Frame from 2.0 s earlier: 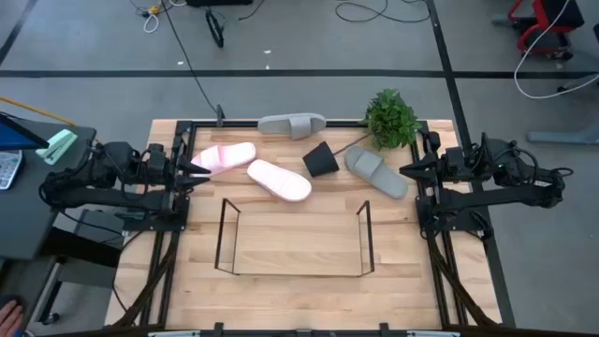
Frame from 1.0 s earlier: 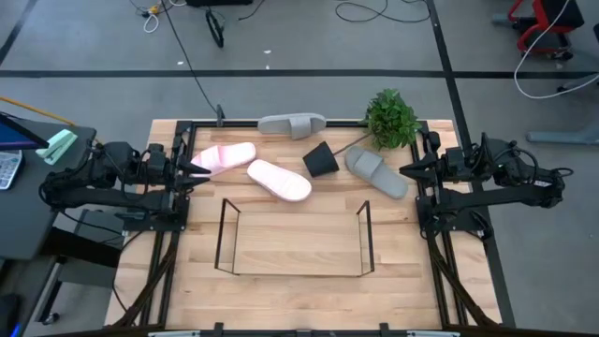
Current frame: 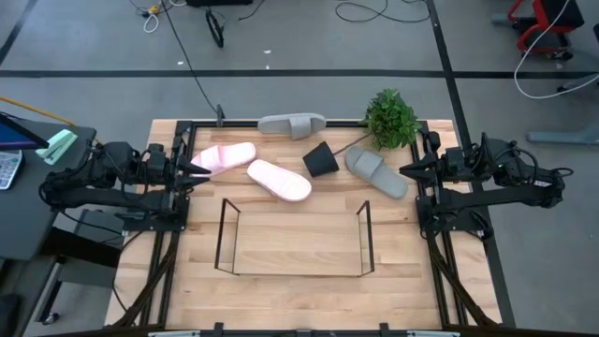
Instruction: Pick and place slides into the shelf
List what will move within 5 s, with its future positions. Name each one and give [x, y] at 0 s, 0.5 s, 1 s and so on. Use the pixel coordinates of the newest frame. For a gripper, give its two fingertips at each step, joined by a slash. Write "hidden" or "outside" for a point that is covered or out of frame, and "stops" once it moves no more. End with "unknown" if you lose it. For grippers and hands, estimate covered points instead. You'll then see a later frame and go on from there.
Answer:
robot's left gripper: [212, 173]/[211, 179] [212, 173]/[211, 179] [212, 173]/[211, 179] [212, 173]/[211, 179] [211, 172]/[210, 176] [214, 155]/[214, 158] [220, 147]/[221, 150] [220, 144]/[220, 146] [227, 145]/[227, 146] [250, 143]/[251, 144] [258, 145]/[258, 147]
robot's right gripper: [398, 172]/[397, 170] [398, 172]/[397, 170] [398, 172]/[397, 170] [398, 172]/[397, 170] [398, 172]/[397, 170] [393, 159]/[392, 157] [373, 156]/[373, 154] [378, 132]/[378, 131] [391, 125]/[392, 124] [398, 144]/[400, 143] [386, 160]/[390, 160]

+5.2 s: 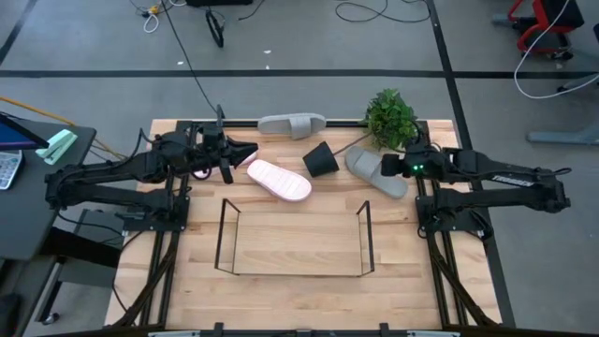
robot's right gripper: [380, 162]/[386, 162] [376, 163]/[388, 167] [371, 168]/[385, 173] [365, 167]/[378, 173] [368, 169]/[378, 177] [370, 162]/[377, 171] [372, 157]/[377, 166] [373, 155]/[378, 164] [369, 157]/[374, 165] [370, 160]/[370, 161] [368, 166]/[368, 167]

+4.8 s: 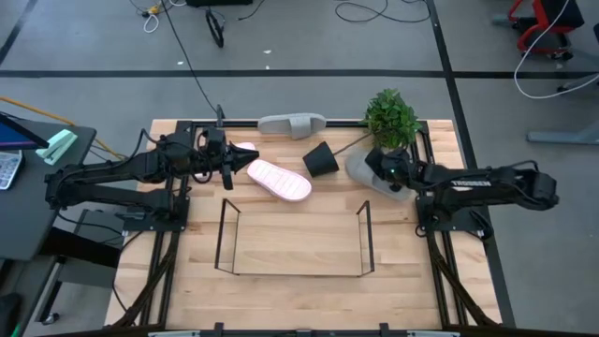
gray slide sandal: [378, 174] [385, 177] [373, 156] [334, 157] [324, 190] [335, 215] [341, 236] [338, 244] [339, 244] stops
robot's right gripper: [368, 164]/[369, 164] [372, 167]/[372, 167] [365, 146]/[365, 146] [332, 159]/[332, 159] [323, 196]/[323, 196] [334, 221]/[334, 221] [341, 245]/[340, 244] [333, 257]/[333, 257] [330, 253]/[330, 252] [334, 253]/[334, 252] [339, 257]/[339, 256]

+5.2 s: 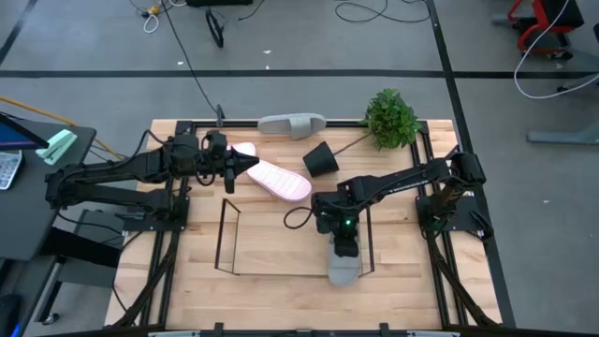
robot's left gripper: [259, 159]/[259, 160] [259, 159]/[259, 160] [259, 159]/[259, 160] [259, 159]/[259, 160] [259, 159]/[259, 160] [259, 159]/[259, 160] [259, 159]/[259, 161] [258, 161]/[259, 162] [258, 160]/[258, 161] [249, 130]/[250, 131] [242, 118]/[244, 119]
robot's right gripper: [339, 257]/[339, 257] [339, 256]/[339, 255] [338, 256]/[338, 253] [338, 257]/[338, 251] [340, 261]/[340, 251] [345, 262]/[345, 250] [346, 251]/[347, 239] [332, 210]/[336, 199] [317, 147]/[323, 136] [312, 121]/[316, 111] [305, 105]/[309, 96]

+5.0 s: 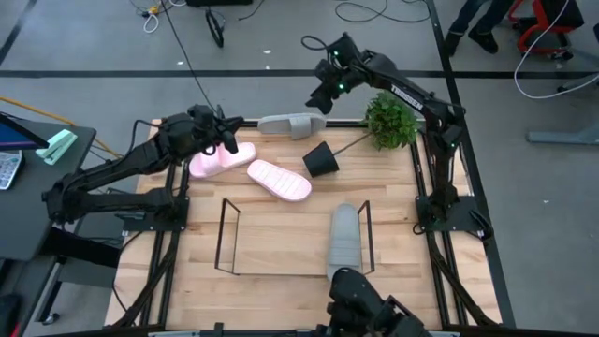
gray slide sandal: [292, 124] [292, 124] [292, 124] [292, 124] [292, 124] [292, 124] [292, 124] [292, 125] [292, 125] [289, 128] [292, 99]
robot's right gripper: [305, 105]/[309, 96] [299, 107]/[306, 100] [312, 107]/[321, 101] [311, 112]/[321, 106] [311, 114]/[320, 108] [310, 120]/[319, 115] [311, 119]/[321, 113] [311, 119]/[320, 112] [313, 120]/[322, 112] [312, 128]/[314, 127] [314, 110]/[315, 109]

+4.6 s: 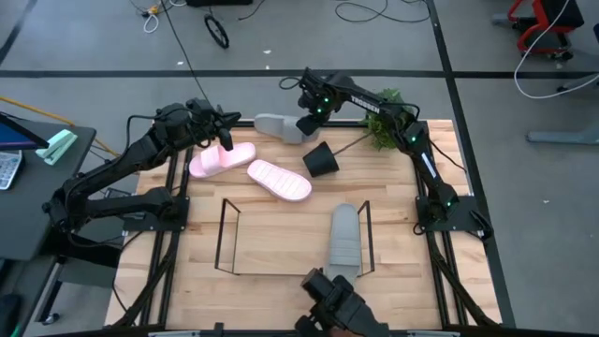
gray slide sandal: [287, 128] [294, 92] [320, 79] [318, 130] [305, 171] [291, 206] [277, 240] [279, 257] [284, 274] [288, 289] [294, 271]
robot's left gripper: [239, 113]/[241, 114] [240, 113]/[240, 114] [240, 113]/[240, 114] [246, 123]/[247, 124] [259, 159]/[259, 159] [260, 180]/[260, 181] [259, 193]/[259, 193] [258, 198]/[258, 199] stops
robot's right gripper: [310, 128]/[311, 127] [317, 105]/[319, 104] [347, 99]/[349, 98] [345, 153]/[348, 152] [340, 225]/[342, 224] [305, 262]/[307, 262] [286, 277]/[287, 277] [289, 289]/[291, 289] [298, 311]/[300, 311] [305, 319]/[307, 319] [316, 307]/[317, 307]

